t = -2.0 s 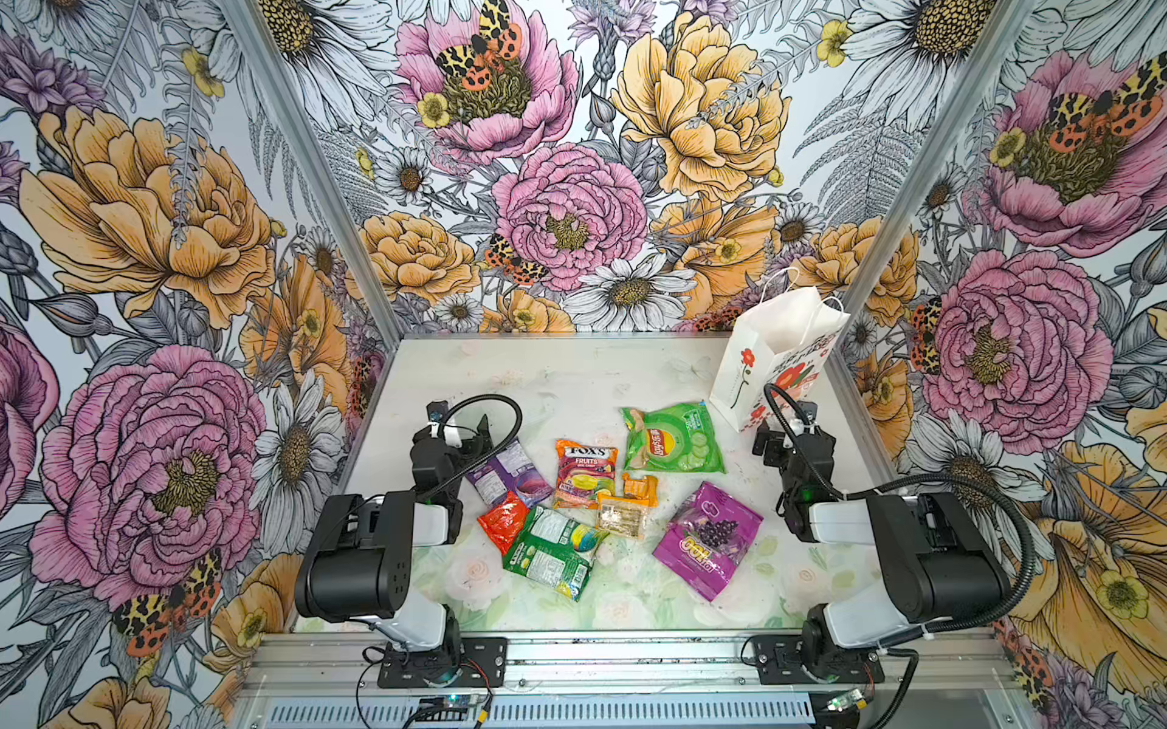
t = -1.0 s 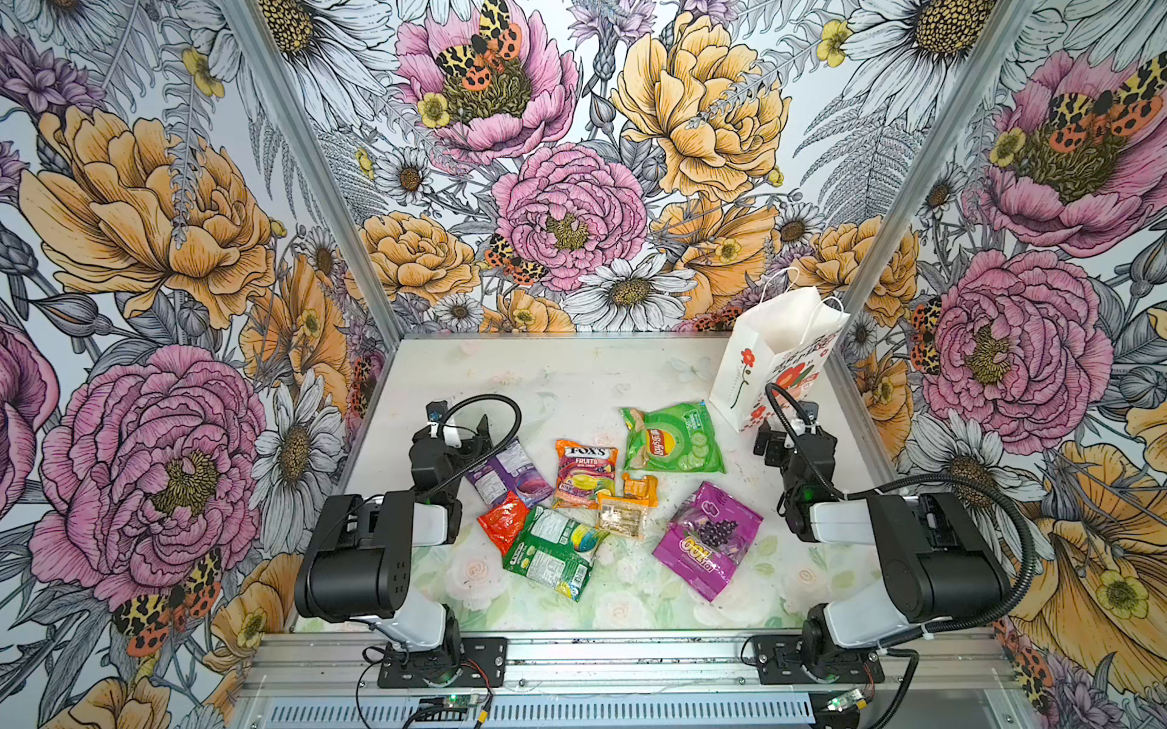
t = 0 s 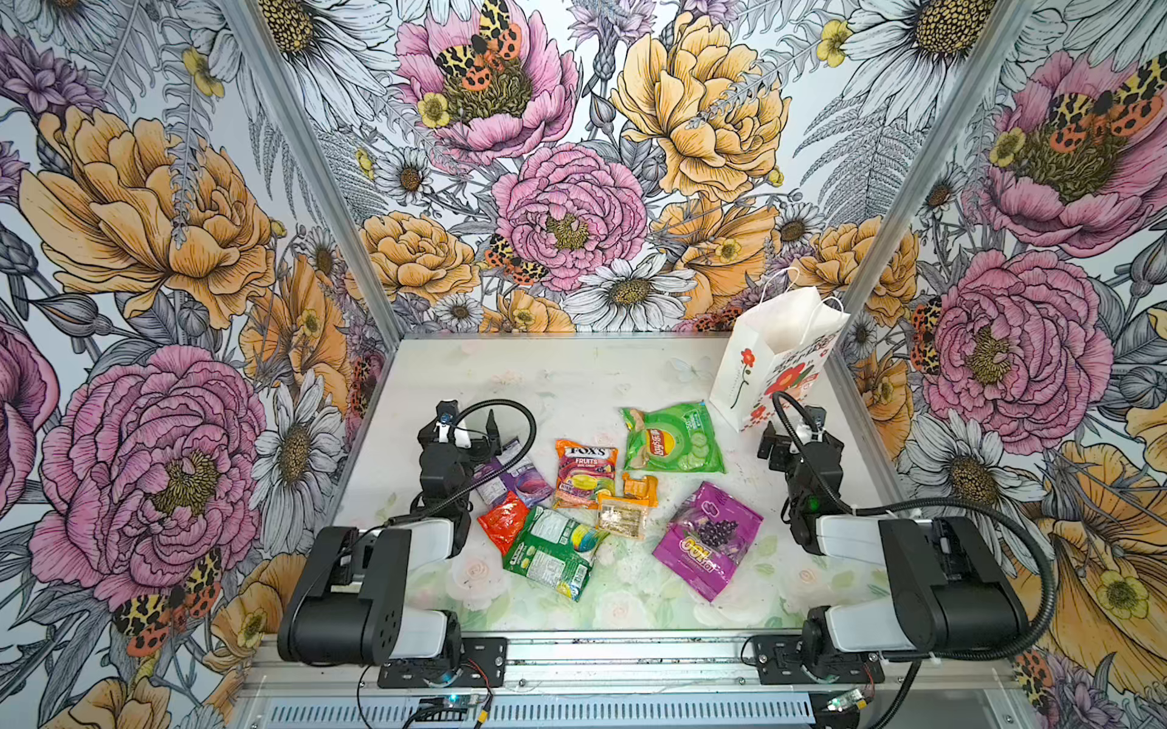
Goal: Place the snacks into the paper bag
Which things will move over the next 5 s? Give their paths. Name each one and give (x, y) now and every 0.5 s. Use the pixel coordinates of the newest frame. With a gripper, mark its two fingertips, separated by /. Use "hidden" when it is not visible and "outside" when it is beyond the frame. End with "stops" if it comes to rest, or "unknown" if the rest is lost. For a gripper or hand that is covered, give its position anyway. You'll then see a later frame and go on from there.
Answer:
white paper bag with red flowers: (777, 357) (777, 357) (777, 357) (777, 357) (777, 357) (777, 357) (777, 358) (779, 359) (780, 359) (804, 372) (800, 411)
robot's left gripper: (445, 415)/(492, 413) (444, 389)/(496, 382) (439, 431)/(478, 410) (510, 426)/(559, 426) (501, 437)/(552, 442) stops
robot's right gripper: (772, 424)/(821, 432) (772, 388)/(823, 397) (771, 398)/(809, 413) (770, 390)/(815, 411) (799, 332)/(838, 358) (788, 335)/(827, 358) (802, 338)/(826, 352) (822, 343)/(833, 349) (820, 351)/(826, 354) (841, 359)/(842, 359) (838, 404)/(839, 404)

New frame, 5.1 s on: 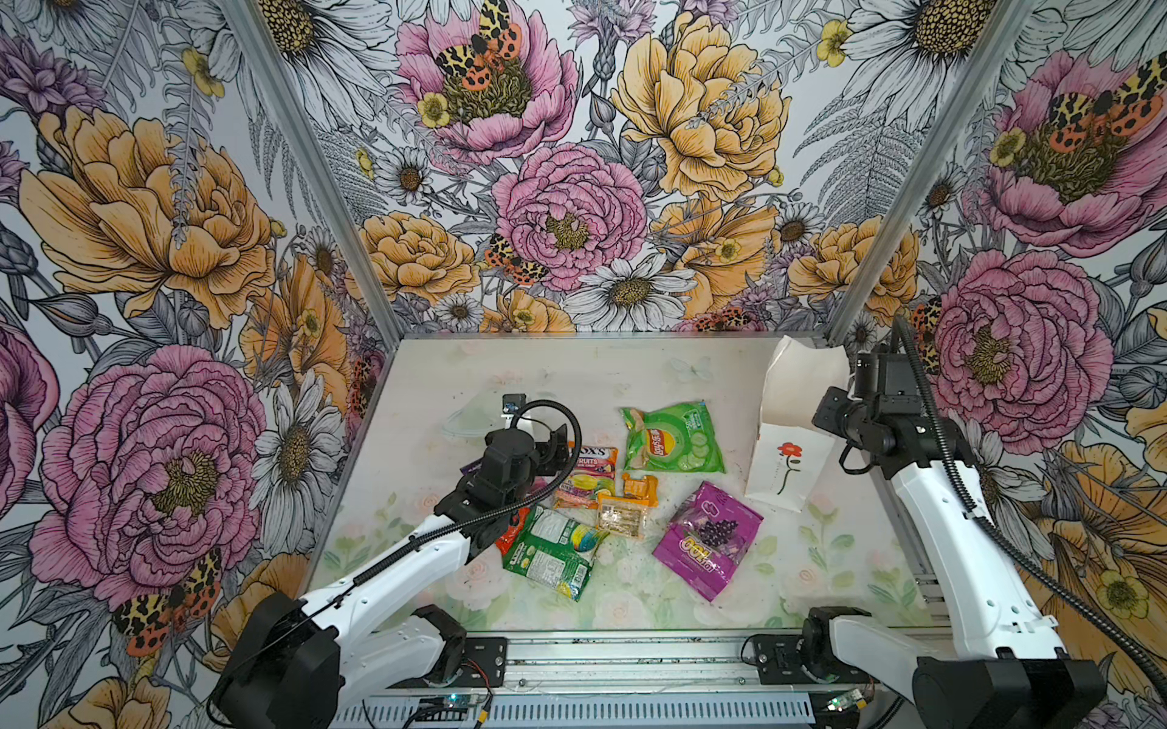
white paper bag with red flowers: (799, 419) (802, 428) (802, 430) (800, 430) (797, 427) (778, 416) (731, 391) (695, 386) (672, 383) (662, 386) (648, 383)
green Lay's chip bag: (673, 437) (673, 437) (673, 437) (673, 437) (670, 435) (645, 420) (600, 372) (565, 339) (565, 307) (590, 335) (601, 345)
robot's left gripper: (519, 428)/(565, 428) (604, 413)/(648, 412) (619, 434)/(654, 433) (635, 444)/(653, 443) (643, 443)/(644, 443) (633, 399)/(633, 399) (578, 365)/(579, 365) (534, 321)/(534, 321) (534, 304)/(535, 304) (565, 330)/(565, 330) (585, 341)/(586, 341)
robot's right gripper: (836, 410)/(837, 410) (839, 421)/(841, 422) (839, 425)/(840, 426) (836, 422)/(837, 422) (835, 422)/(836, 422) (814, 401)/(815, 402) (757, 373)/(758, 373) (703, 360)/(704, 360) (682, 360)/(683, 360) (673, 356)/(674, 357) (670, 360)/(671, 360)

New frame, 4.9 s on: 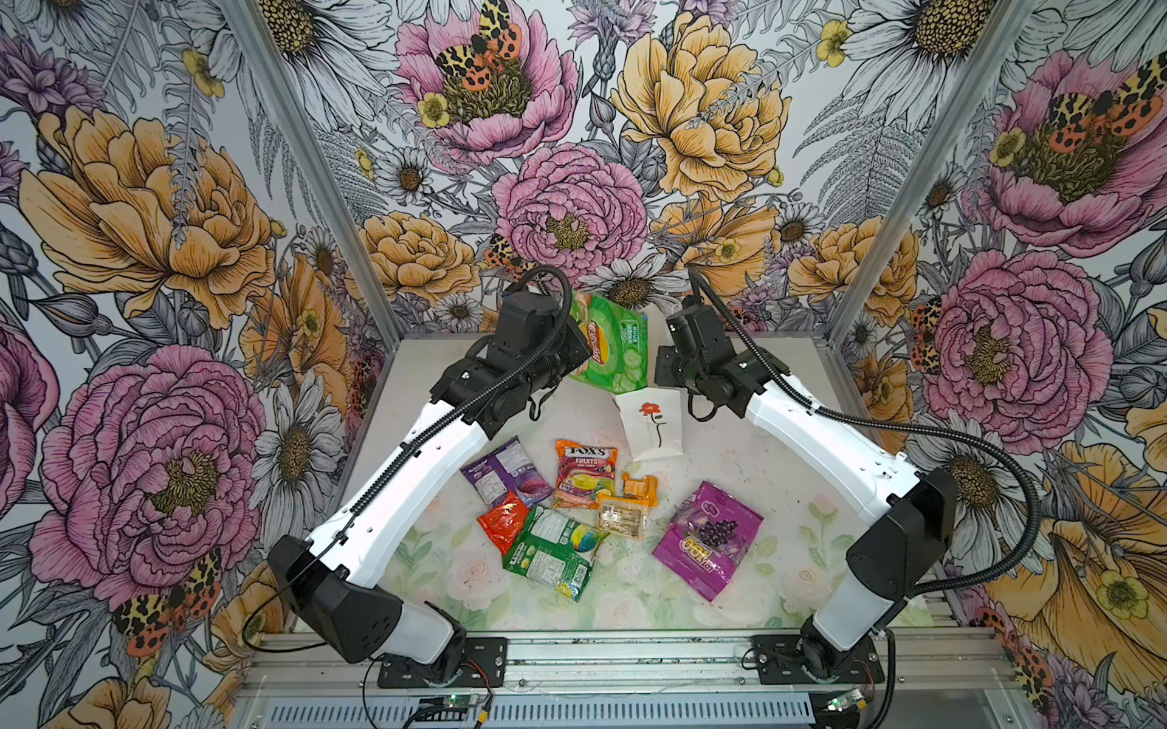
white paper bag with red flowers: (649, 383) (641, 383) (633, 386) (630, 388) (634, 388) (647, 385) (671, 382) (700, 377) (712, 381) (720, 385) (724, 388)
green Lay's chip bag: (600, 343) (605, 360) (607, 372) (608, 380) (615, 380) (631, 375) (658, 372) (691, 368) (704, 370) (713, 370) (718, 370)
robot's left gripper: (583, 338)/(583, 338) (593, 352)/(594, 352) (592, 359)/(592, 359) (600, 373)/(600, 373) (598, 377)/(611, 369) (595, 363)/(621, 351) (546, 406)/(583, 394) (591, 489)/(629, 483) (624, 560)/(667, 574) (646, 552)/(688, 571) (636, 494)/(675, 501)
robot's right gripper: (670, 360)/(671, 361) (665, 359)/(666, 359) (648, 365)/(649, 365) (647, 367)/(649, 367) (652, 371)/(653, 371) (668, 366)/(669, 366) (688, 359)/(690, 359) (734, 365)/(735, 365) (746, 372)/(747, 372) (750, 375)/(752, 375) (752, 379)/(754, 379)

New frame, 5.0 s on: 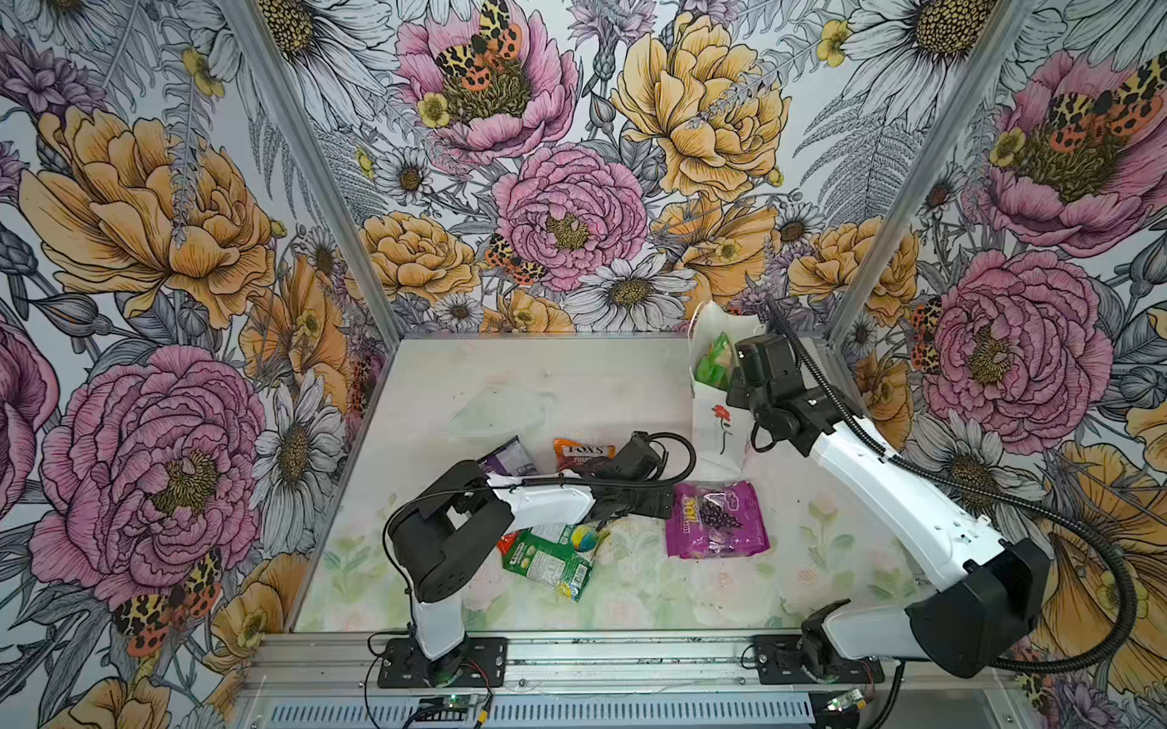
white paper bag with red flowers: (724, 388) (728, 390) (728, 390) (728, 390) (728, 390) (729, 390) (729, 390) (703, 393) (687, 395) (679, 396) (670, 397)
green Lay's chip bag: (718, 370) (720, 374) (720, 374) (720, 374) (720, 374) (720, 374) (720, 374) (686, 391) (668, 398) (660, 402) (652, 409)
magenta grape candy bag: (717, 519) (717, 519) (717, 519) (717, 518) (715, 517) (707, 514) (663, 498) (627, 445) (615, 382) (624, 362) (648, 366)
robot's left gripper: (636, 494)/(675, 501) (648, 502)/(689, 504) (656, 516)/(689, 513) (673, 514)/(695, 511) (683, 510)/(689, 509) (672, 505)/(672, 505) (657, 481)/(658, 481) (628, 429)/(628, 429) (606, 364)/(606, 364) (626, 314)/(626, 314) (647, 332)/(647, 332)
robot's right gripper: (752, 379)/(754, 379) (756, 382)/(758, 383) (754, 383)/(756, 383) (754, 383)/(755, 383) (754, 383)/(755, 384) (754, 385)/(756, 385) (755, 385)/(756, 385) (733, 378)/(734, 378) (705, 378)/(706, 378) (698, 374)/(700, 374) (691, 374)/(692, 374)

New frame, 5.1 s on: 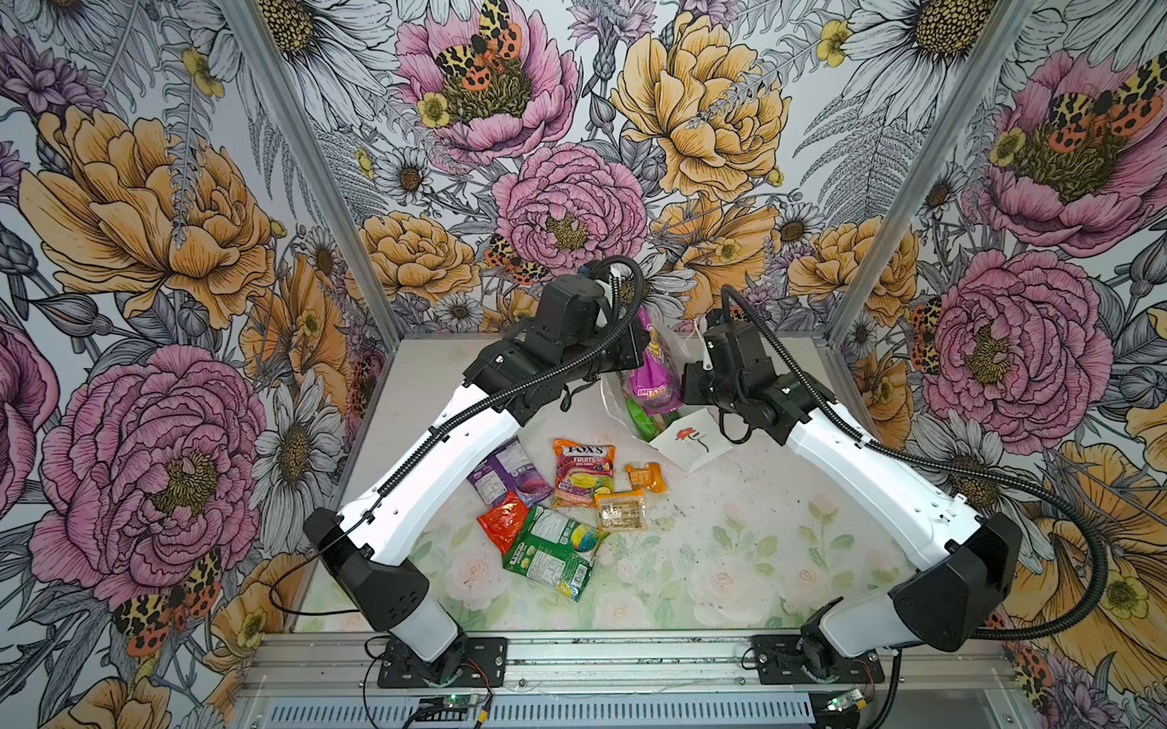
white paper bag with red flowers: (669, 397) (676, 396) (693, 394) (702, 394) (702, 394) (706, 394) (709, 394) stops
green Lay's chip bag: (651, 410) (655, 405) (664, 392) hidden hidden hidden (689, 377) stops
magenta grape candy bag: (651, 366) (660, 381) (684, 377) (697, 389) hidden hidden (713, 386) stops
robot's left gripper: (648, 336)/(648, 336) (658, 349)/(658, 349) (694, 354)/(694, 354) (710, 361)/(710, 361) (707, 379)/(707, 379) (703, 368)/(717, 367) (662, 330)/(695, 330) (569, 369)/(607, 367) (519, 424)/(560, 414) (545, 432)/(584, 425) (552, 452)/(581, 446)
robot's right gripper: (691, 374)/(692, 374) (698, 371)/(699, 371) (713, 370)/(714, 370) (734, 372)/(735, 372) (735, 373)/(736, 373) (736, 377)/(737, 377) (739, 377)/(740, 378) (742, 381)/(743, 381) stops

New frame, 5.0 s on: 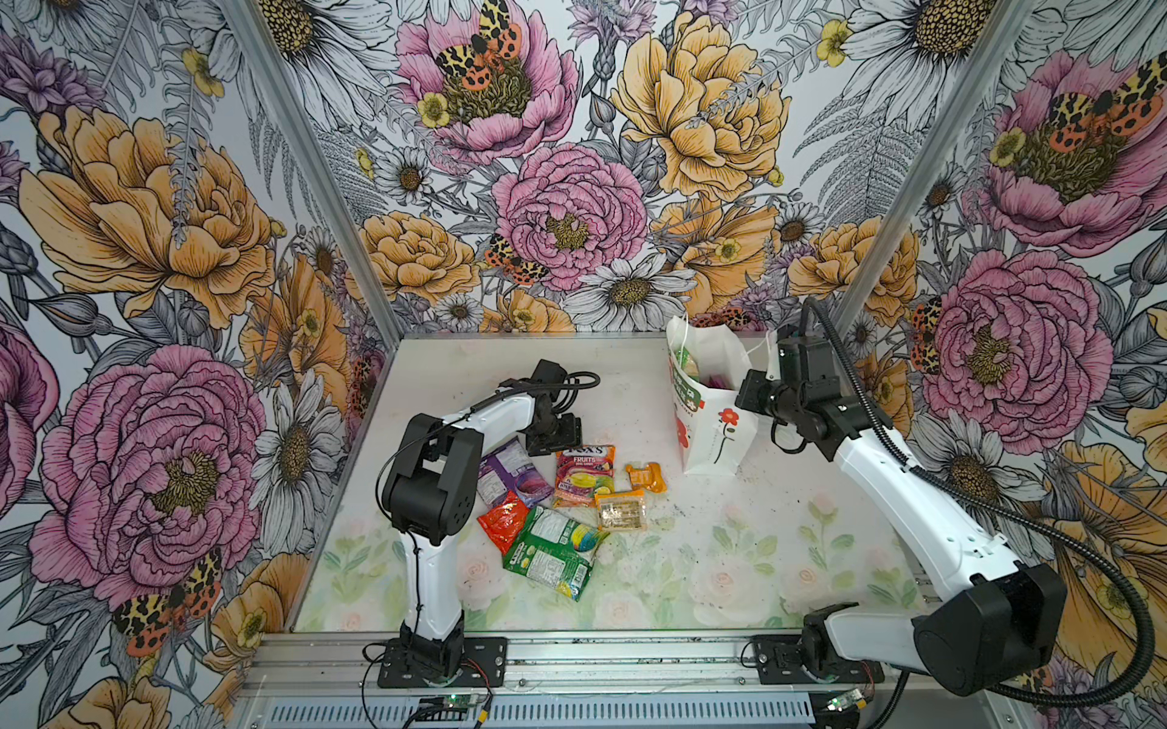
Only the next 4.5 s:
white paper bag with red flowers: (717, 394) (717, 394) (717, 394) (717, 394) (714, 394) (705, 394) (691, 395) (683, 399) stops
green Lay's chip bag: (691, 372) (691, 372) (691, 372) (691, 372) (690, 372) (684, 372) (671, 374) (657, 377) hidden hidden
magenta grape candy bag: (718, 386) (718, 386) (718, 386) (718, 386) (717, 386) (709, 387) (693, 388) hidden hidden hidden
orange Fox's candy bag: (583, 476) (589, 479) (571, 470) (542, 486) (544, 475) (559, 420) (571, 364) (610, 334) (632, 334) (652, 350)
robot's left gripper: (552, 452)/(581, 446) (565, 454)/(569, 453) (542, 442)/(542, 442) (501, 478)/(501, 478) (514, 456)/(515, 455) (547, 401)/(547, 400) (557, 338)/(558, 337) (595, 300)/(595, 300) (629, 302)/(629, 302) (643, 316)/(643, 316)
robot's right gripper: (744, 386)/(745, 386) (743, 386)/(745, 387) (743, 386)/(745, 387) (743, 386)/(744, 386) (740, 386)/(741, 387) (729, 389)/(730, 389) (710, 385)/(711, 385) (692, 383)/(693, 383) stops

